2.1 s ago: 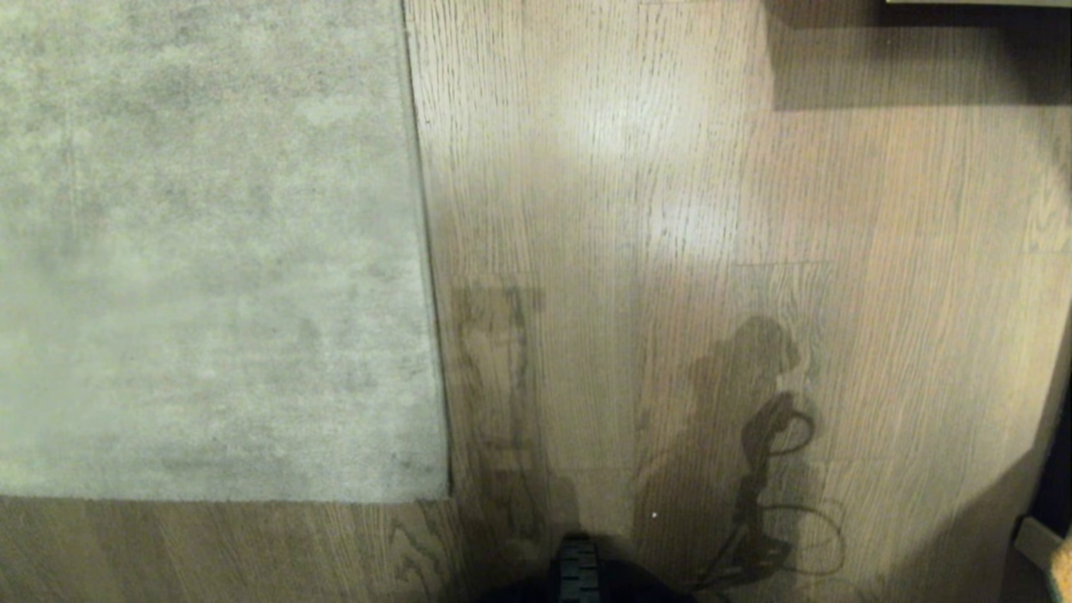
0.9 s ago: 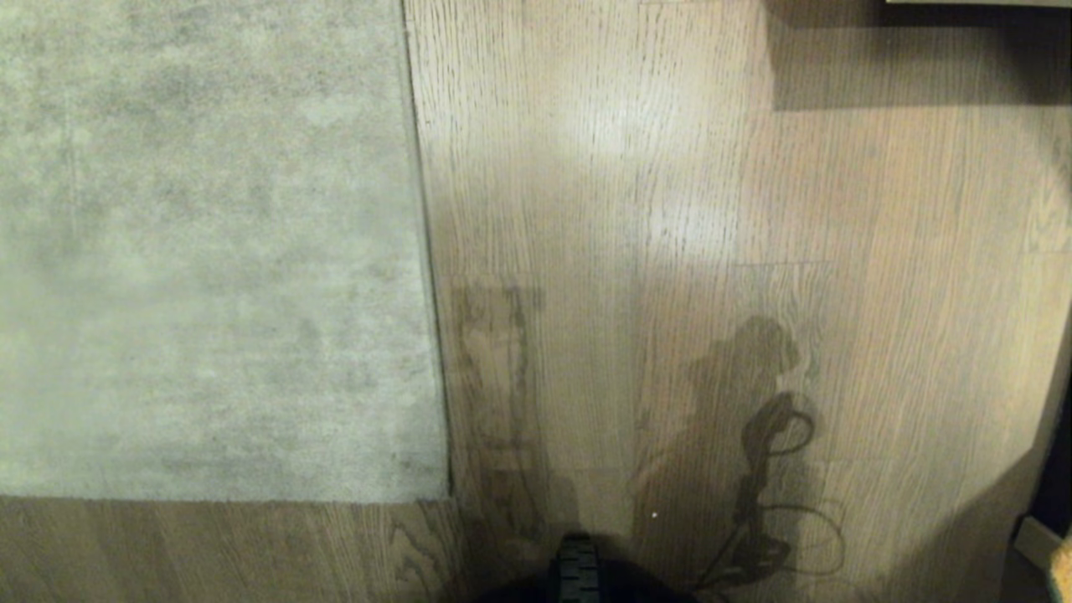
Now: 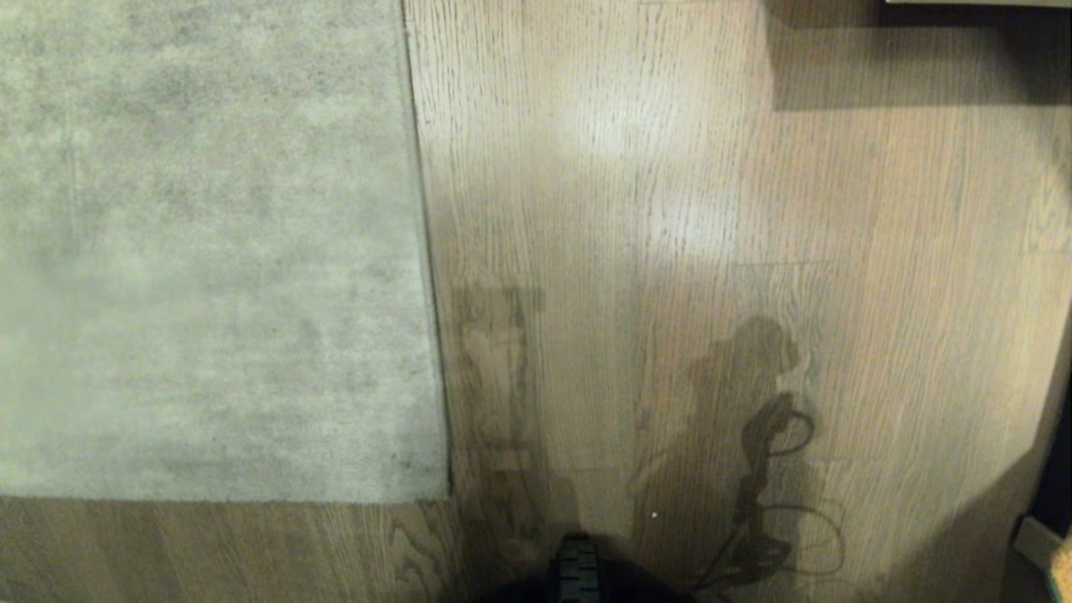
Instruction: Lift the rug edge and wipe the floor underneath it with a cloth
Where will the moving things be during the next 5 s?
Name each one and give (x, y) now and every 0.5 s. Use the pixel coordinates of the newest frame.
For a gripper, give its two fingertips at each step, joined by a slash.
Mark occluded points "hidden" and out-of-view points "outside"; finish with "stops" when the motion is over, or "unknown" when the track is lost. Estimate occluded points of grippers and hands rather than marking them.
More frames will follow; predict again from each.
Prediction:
robot's left gripper: outside (258, 594)/(260, 595) (376, 518)/(378, 519) (444, 451)/(446, 452) (456, 433)/(458, 434) (458, 420)/(467, 421) (441, 405)/(491, 416) (400, 403)/(467, 422) (385, 400)/(454, 415) (391, 397)/(457, 412) (357, 395)/(427, 410)

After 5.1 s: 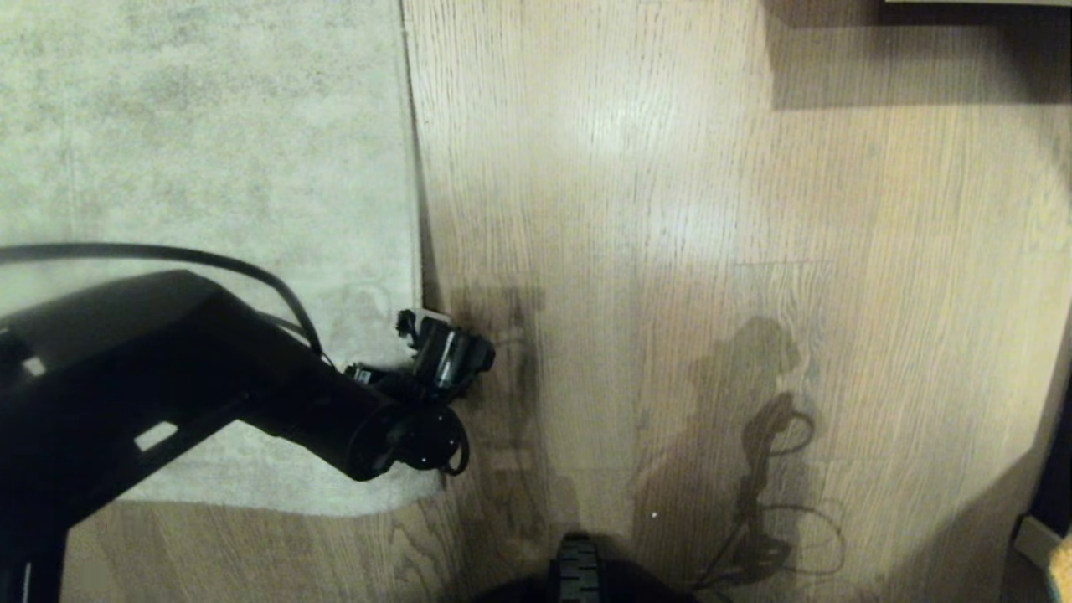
robot's left gripper: (344, 395)/(416, 410) (311, 376)/(389, 390) (318, 346)/(398, 358) (319, 356)/(399, 373) (325, 401)/(400, 421) (327, 432)/(399, 453) (332, 452)/(403, 470) (342, 463)/(401, 480) (368, 479)/(374, 481) (347, 488)/(353, 490) (346, 468)/(352, 471)

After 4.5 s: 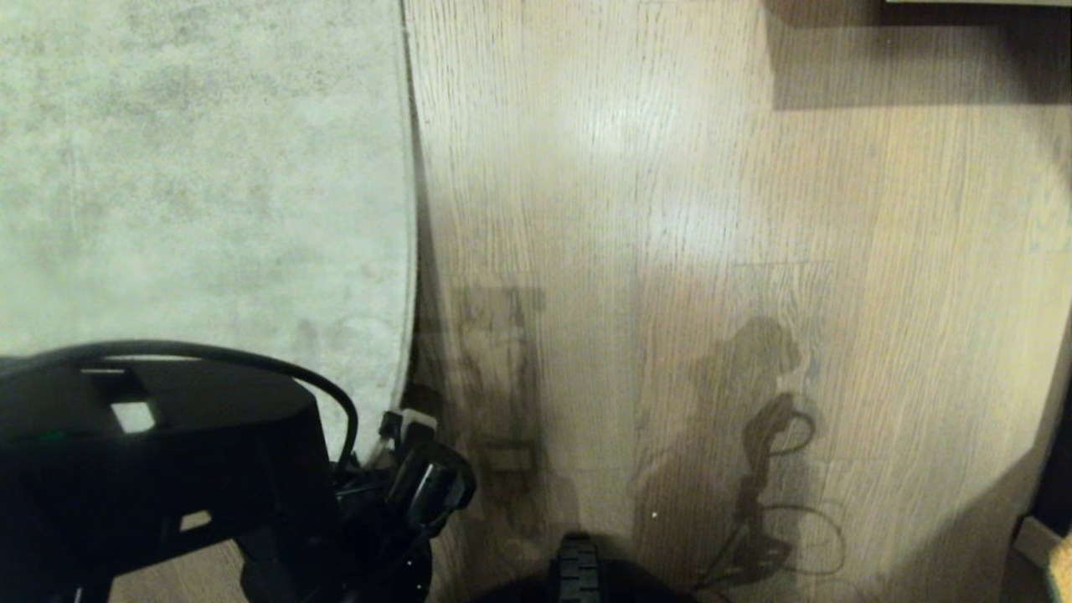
light grey rug: (204, 255) (204, 254) (203, 253) (203, 252) (201, 244) (199, 240) (197, 236) stops
robot's left gripper: (349, 488)/(355, 490) (345, 469)/(351, 472) (353, 463)/(359, 466) (341, 468)/(347, 472) (309, 453)/(315, 457) (304, 424)/(309, 429) (304, 376)/(309, 380) (293, 355)/(299, 360) (292, 353)/(298, 358) (285, 357)/(291, 361) (257, 354)/(264, 358)

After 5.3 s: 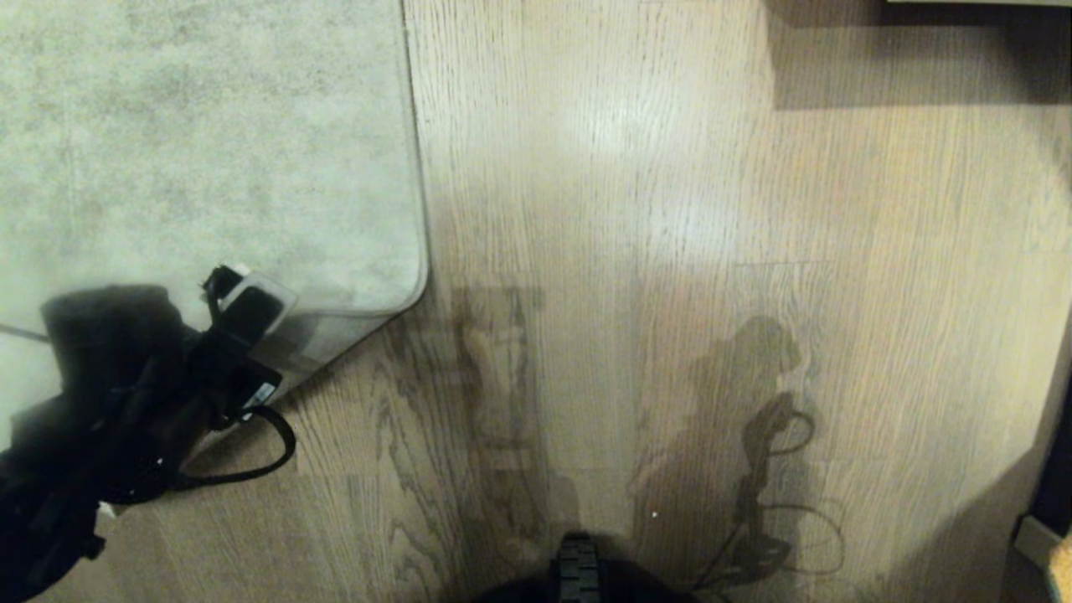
light grey rug: (193, 231) (191, 231) (190, 231) (197, 231) (212, 234) (221, 239) (226, 236) (234, 231) stops
robot's left gripper: (243, 359)/(251, 363) (211, 376)/(219, 379) (185, 389)/(194, 393) (174, 398)/(183, 402) (173, 399)/(181, 403) (173, 398)/(182, 402) (205, 391)/(213, 394) (238, 345)/(245, 349) (239, 335)/(247, 339) (236, 326)/(243, 330) (234, 324)/(242, 328)

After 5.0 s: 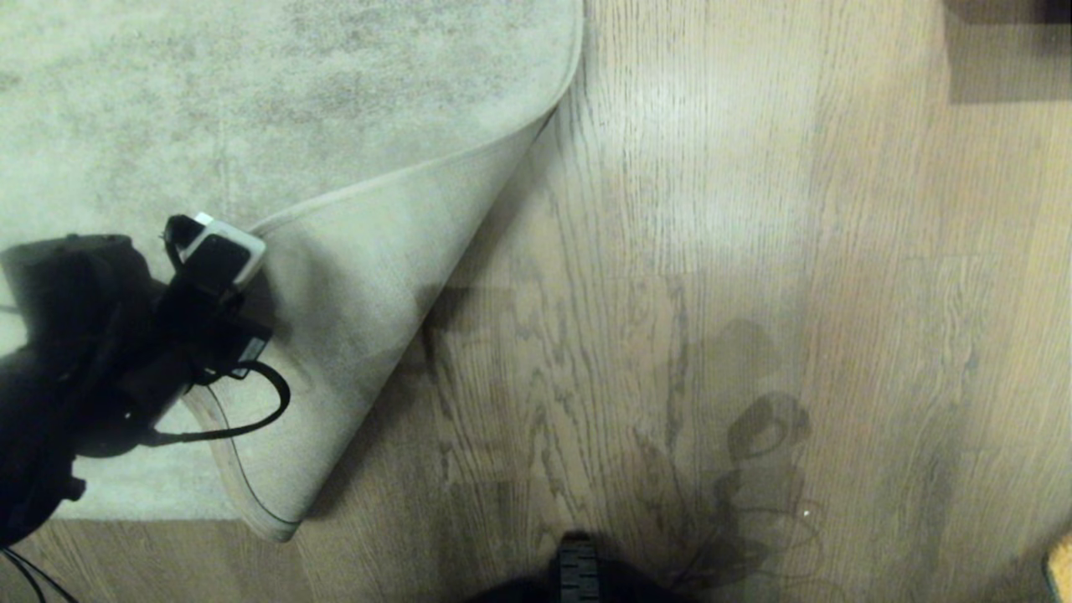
orange cloth: (1065, 569) (1065, 570) (1062, 571) (1062, 560) (1039, 457) (948, 387) (867, 385) (827, 371) (786, 353) (733, 340) (647, 357)
robot's right gripper: outside outside outside outside outside (953, 406)/(962, 402) (867, 402)/(875, 398) (827, 391)/(834, 386) (790, 364)/(796, 360) (740, 346)/(746, 342) (654, 378)/(660, 372)

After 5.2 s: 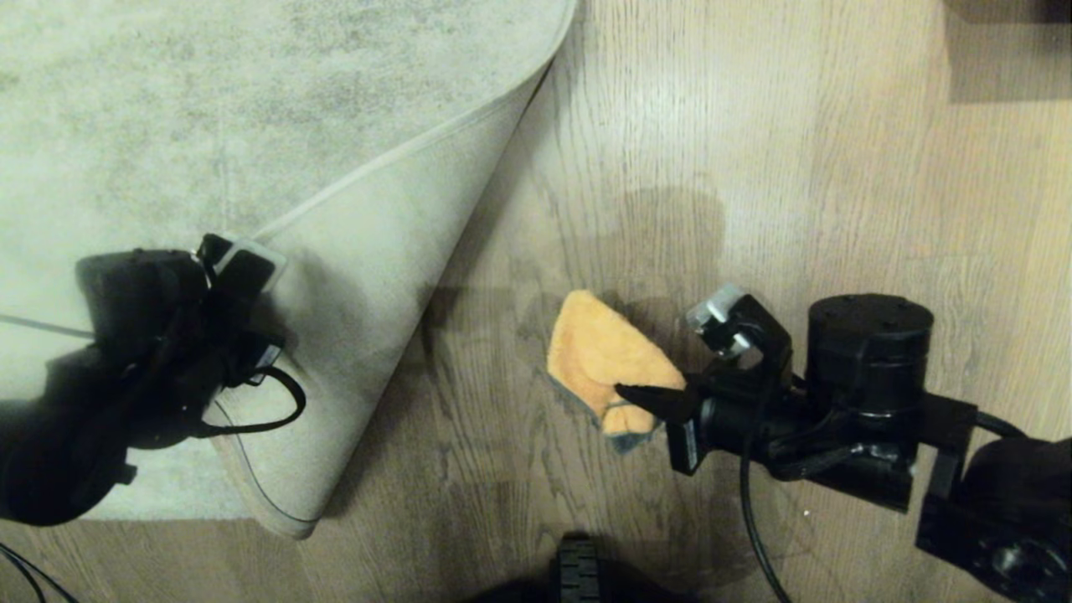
orange cloth: (611, 367) (520, 375) (483, 356) (468, 386) (454, 423) (445, 456) (480, 435) (513, 428) (544, 420) (571, 391) (483, 439)
robot's right gripper: (620, 380)/(626, 374) (531, 389)/(538, 382) (493, 372)/(500, 366) (467, 421)/(475, 416) (447, 458)/(456, 452) (455, 480)/(463, 475) (490, 456)/(497, 452) (522, 446)/(529, 443) (558, 433)/(565, 431) (587, 407)/(594, 404) (495, 462)/(502, 457)

